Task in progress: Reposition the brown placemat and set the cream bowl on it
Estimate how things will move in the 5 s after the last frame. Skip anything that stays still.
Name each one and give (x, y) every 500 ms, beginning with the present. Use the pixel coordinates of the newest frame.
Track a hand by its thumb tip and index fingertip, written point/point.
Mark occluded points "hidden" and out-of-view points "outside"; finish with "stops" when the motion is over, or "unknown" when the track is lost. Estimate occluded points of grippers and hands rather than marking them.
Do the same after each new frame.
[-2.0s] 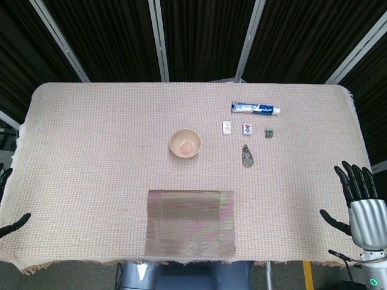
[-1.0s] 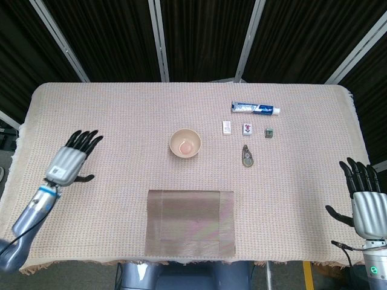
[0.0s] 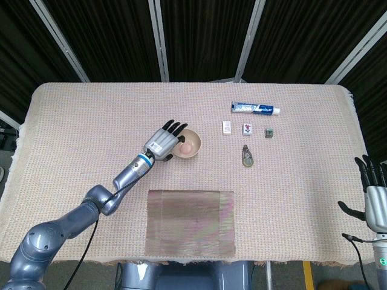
cream bowl: (185, 143) (179, 138) (139, 131) (88, 140) (81, 149) stops
left robot hand: (172, 156)/(183, 141) (166, 148)/(171, 141) (128, 143)/(131, 140) (80, 155)/(81, 151) (76, 166)/(74, 134) (118, 193)/(130, 165) (140, 228)/(157, 211) (142, 248)/(158, 237) (140, 258)/(155, 249) (143, 255)/(158, 246) (147, 254)/(160, 246)
right robot hand: (339, 202)/(356, 158) (339, 203)/(356, 158) (336, 205)/(351, 160) (330, 206)/(344, 162) (329, 207)/(342, 162) (330, 207)/(343, 162) (331, 208)/(345, 163) stops

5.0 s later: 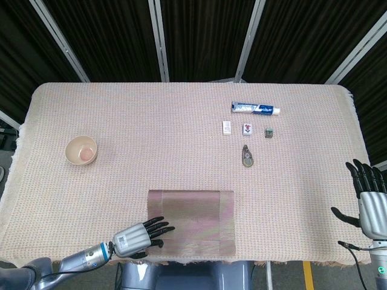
brown placemat: (191, 223) (191, 222) (192, 222) (192, 221) (193, 221) (193, 221) (192, 221) (191, 221) (191, 221) (191, 202) (173, 175)
left robot hand: (147, 254)/(160, 246) (149, 253)/(161, 247) (151, 252)/(164, 245) (156, 247)/(168, 241) (161, 240)/(171, 234) (162, 233)/(171, 228) (159, 228)/(164, 224) (156, 226)/(160, 224) (163, 217)/(166, 215) (160, 149)/(163, 146) (123, 138)/(123, 120)

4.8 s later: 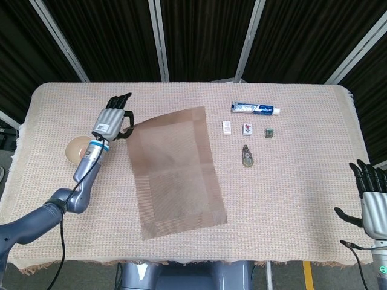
brown placemat: (176, 173) (169, 178) (169, 178) (169, 178) (169, 178) (169, 177) (168, 175) (166, 174) (166, 174) (170, 179) (193, 195)
left robot hand: (131, 130)/(132, 127) (111, 149)/(110, 109) (74, 164)/(65, 120) (39, 194)/(24, 149) (42, 195)/(30, 149) (43, 194)/(30, 149) (44, 194)/(31, 149) (45, 195)/(32, 149) (46, 195)/(34, 150) (48, 196)/(36, 151) (51, 197)/(40, 152)
right robot hand: (335, 208)/(350, 164) (327, 210)/(339, 166) (276, 211)/(265, 170) (241, 221)/(218, 189) (225, 216)/(199, 189) (222, 215)/(196, 187) (219, 212)/(194, 185) (220, 207)/(196, 184) (216, 204)/(202, 191) (218, 207)/(210, 198) (244, 217)/(238, 210)

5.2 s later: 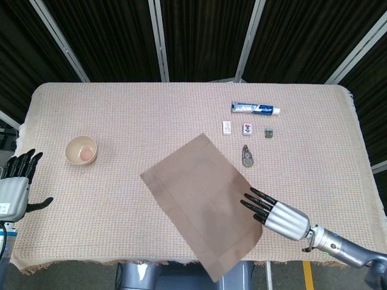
brown placemat: (207, 205) (235, 188) (233, 180) stops
left robot hand: (52, 198)/(42, 153) (55, 199)/(47, 153) (56, 200)/(49, 155) (70, 200)/(70, 158) (114, 195)/(132, 164) (147, 197)/(165, 179) (164, 201)/(183, 186) (171, 203)/(189, 191) (175, 204)/(190, 194) (174, 205)/(184, 200) (174, 203)/(179, 201)
right robot hand: (261, 222)/(254, 216) (278, 183)/(273, 176) (271, 163)/(264, 152) (296, 158)/(285, 125) (309, 184)/(319, 141) (314, 196)/(330, 153) (317, 194)/(334, 151) (319, 193)/(337, 150) stops

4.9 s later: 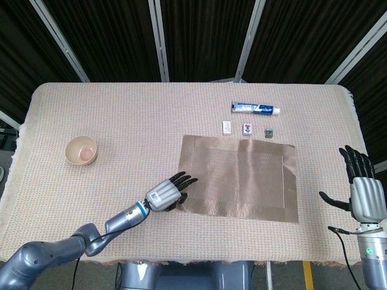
cream bowl: (81, 150) (81, 150) (81, 150) (81, 150) (81, 150) (81, 150) (81, 150) (81, 150) (81, 150) (80, 149) (100, 152)
brown placemat: (236, 179) (230, 178) (210, 187) (200, 196) (192, 199) (188, 200) stops
left robot hand: (176, 205)/(181, 202) (164, 198)/(169, 194) (146, 214)/(151, 210) (139, 232)/(143, 229) (128, 235)/(134, 230) (123, 236)/(133, 228) (110, 232)/(129, 203) (84, 195)/(93, 158) (75, 175)/(79, 153) (73, 167)/(75, 158) (91, 168)/(93, 164)

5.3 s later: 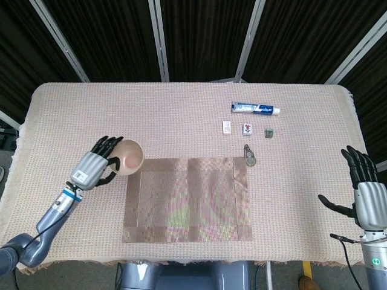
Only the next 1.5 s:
cream bowl: (126, 158) (174, 185) (183, 194) (183, 196)
left robot hand: (114, 173)/(117, 169) (158, 196)/(161, 193) (164, 203)/(170, 194) (150, 198)/(167, 163)
right robot hand: (319, 196)/(342, 150) (322, 195)/(346, 150) (324, 194)/(349, 149) (326, 194)/(352, 149)

